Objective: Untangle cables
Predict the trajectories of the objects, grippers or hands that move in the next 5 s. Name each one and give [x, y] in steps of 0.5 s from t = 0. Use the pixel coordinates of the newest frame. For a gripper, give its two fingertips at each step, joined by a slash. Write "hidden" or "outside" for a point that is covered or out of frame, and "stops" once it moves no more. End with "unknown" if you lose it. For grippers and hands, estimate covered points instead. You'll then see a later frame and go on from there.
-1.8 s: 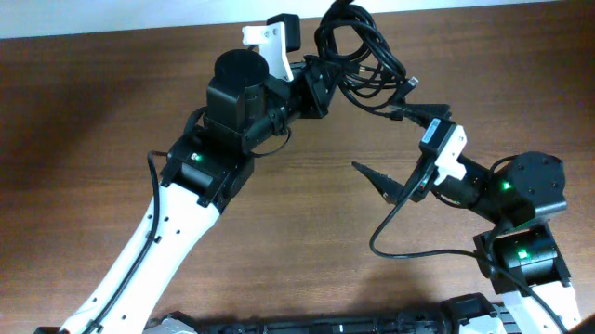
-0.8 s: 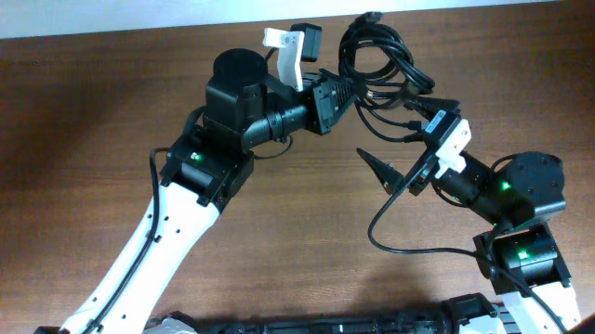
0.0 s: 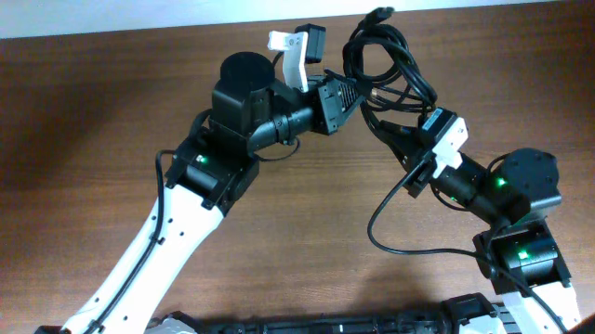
black cable bundle: [386, 72] [363, 52] [353, 65] [345, 82] [344, 110] [349, 125] [352, 133] [349, 136] [348, 137] [349, 142] [360, 155]
robot's left gripper: [364, 84]/[367, 84] [340, 60]/[342, 60] [335, 67]/[338, 69] [317, 72]/[320, 74] [329, 95]/[331, 98] [339, 105]/[340, 108] [349, 113]/[350, 116] [348, 111]/[349, 115] [344, 109]/[345, 113] [345, 109]/[346, 113] [357, 130]/[357, 134]
robot's right gripper: [379, 126]/[380, 126] [359, 155]/[396, 108] [362, 148]/[401, 104] [393, 127]/[448, 94] [398, 122]/[456, 93] [372, 153]/[416, 107] [368, 159]/[410, 109] [366, 164]/[406, 112] [364, 170]/[401, 116] [361, 176]/[396, 120] [365, 165]/[405, 113]

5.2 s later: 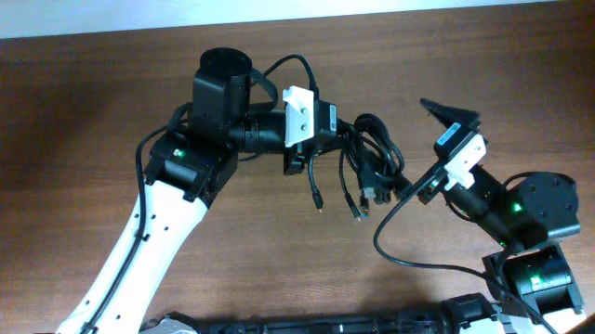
black cable bundle: [368, 161] [358, 141] [347, 122] [360, 129] [378, 144] [383, 150] [379, 156] [375, 161] [372, 168] [364, 181] [359, 190]
robot's left gripper: [360, 137]/[360, 141] [349, 133]/[350, 137] [324, 108]/[326, 111] [330, 110]/[332, 113] [366, 133]/[368, 136] [339, 100]/[365, 153] [299, 84]/[334, 135] [296, 81]/[333, 131] [321, 106]/[341, 164] [334, 120]/[344, 186] [346, 132]/[352, 199]
robot's right gripper: [375, 146]/[423, 99] [407, 114]/[469, 85] [382, 145]/[431, 107] [365, 169]/[404, 121] [377, 155]/[385, 143] [381, 150]/[383, 148] [381, 153]/[382, 151] [378, 159]/[379, 158] [375, 164]/[376, 162] [365, 180]/[366, 178] [363, 187]/[363, 186]

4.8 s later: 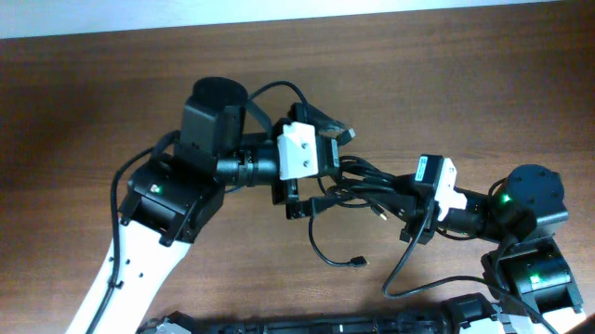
black cable bundle: [360, 188] [357, 192] [356, 197] [356, 199] [357, 206] [358, 206] [343, 165] [333, 129] [342, 116] [352, 106] [378, 116]
robot's left gripper: [344, 129]/[350, 196] [324, 122]/[337, 189] [311, 114]/[329, 181] [327, 127]/[336, 197] [346, 142]/[348, 213] [362, 180]/[361, 188] [354, 156]/[354, 159] [302, 93]/[304, 94] [308, 81]/[309, 82] [328, 79]/[330, 79] [355, 91]/[357, 92]
robot's right gripper: [363, 186]/[363, 184] [362, 189]/[363, 187] [360, 198]/[361, 196] [360, 199]/[360, 197] [360, 202]/[361, 195] [360, 202]/[361, 193] [355, 225]/[367, 160] [355, 213]/[373, 151] [355, 215]/[372, 153] [355, 213]/[371, 155] [357, 207]/[371, 156]

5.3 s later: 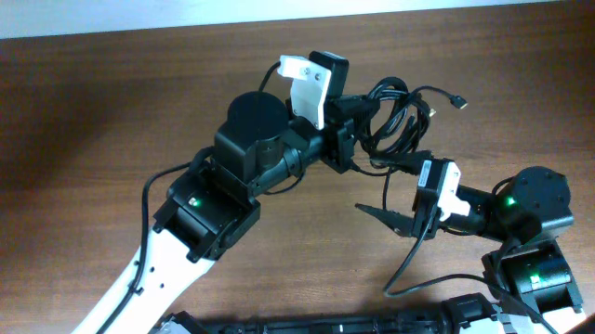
black cable bundle: [396, 124] [400, 129] [403, 132] [405, 137] [391, 132] [377, 126] [371, 126] [367, 128] [389, 145] [351, 124] [348, 122]
robot's left gripper: [373, 103]/[375, 103] [378, 107]/[380, 108] [391, 117]/[393, 118] [389, 112]/[391, 114] [389, 112]/[391, 114] [367, 101]/[369, 102] [319, 85]/[321, 85] [321, 89]/[323, 89] [363, 114]/[365, 116] [324, 90]/[326, 91] [324, 90]/[326, 90]
robot's right gripper: [358, 202]/[370, 161] [362, 188]/[370, 164] [365, 176]/[376, 153] [370, 167]/[373, 159] [370, 166]/[373, 160] [371, 165]/[371, 165] [372, 164]/[372, 164] [404, 134]/[405, 134] [412, 132]/[439, 124] [381, 152]/[422, 127] [374, 157]/[417, 125]

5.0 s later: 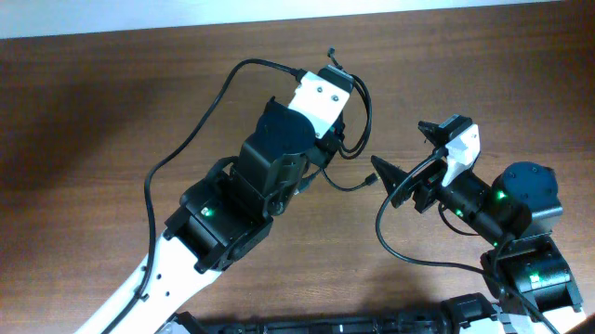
black cable bundle: [348, 122] [361, 132] [363, 133] [365, 139] [371, 151] [377, 162] [367, 156] [346, 150] [327, 146] [348, 141] [356, 158]
robot's left gripper: [325, 90]/[327, 91] [345, 101]/[346, 102] [342, 99]/[343, 100] [342, 99]/[343, 100] [358, 123]/[360, 124] [357, 129]/[358, 130] [323, 102]/[325, 103] [310, 92]/[312, 93] [313, 92]/[315, 93] [338, 98]/[339, 98] [351, 114]/[352, 115]
robot's right gripper: [374, 157]/[417, 125] [375, 156]/[418, 125] [376, 155]/[419, 125] [378, 154]/[422, 125] [384, 151]/[431, 126] [409, 138]/[409, 138] [409, 138]/[409, 138] [443, 153]/[443, 153] [418, 154]/[472, 146] [394, 158]/[443, 138] [373, 171]/[414, 136]

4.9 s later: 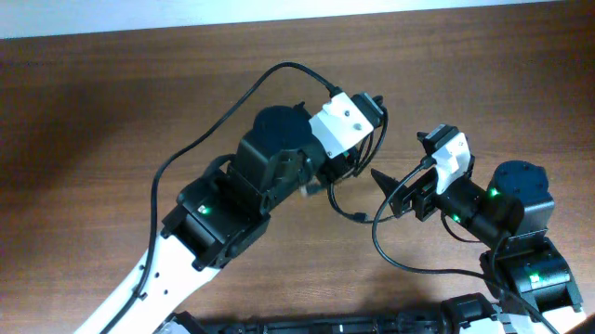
black cable bundle: [359, 155] [347, 169] [335, 184] [338, 184] [330, 165] [341, 163] [344, 154] [344, 165] [342, 171] [345, 165] [359, 158]
robot's left gripper: [356, 112]/[358, 114] [335, 128]/[335, 130] [335, 143]/[336, 145] [338, 145]/[339, 146] [327, 120]/[328, 122] [343, 122]/[344, 124] [336, 106]/[337, 108] [332, 122]/[333, 123] [330, 128]/[331, 129] [309, 121]/[310, 123] [319, 135]/[321, 136]
robot's right gripper: [374, 170]/[416, 136] [368, 174]/[406, 134] [367, 174]/[404, 133] [358, 189]/[384, 138] [364, 171]/[385, 129] [361, 138]/[368, 127] [355, 134]/[362, 126] [353, 134]/[360, 126] [357, 129]/[357, 129] [372, 118]/[372, 118] [432, 100]/[433, 100]

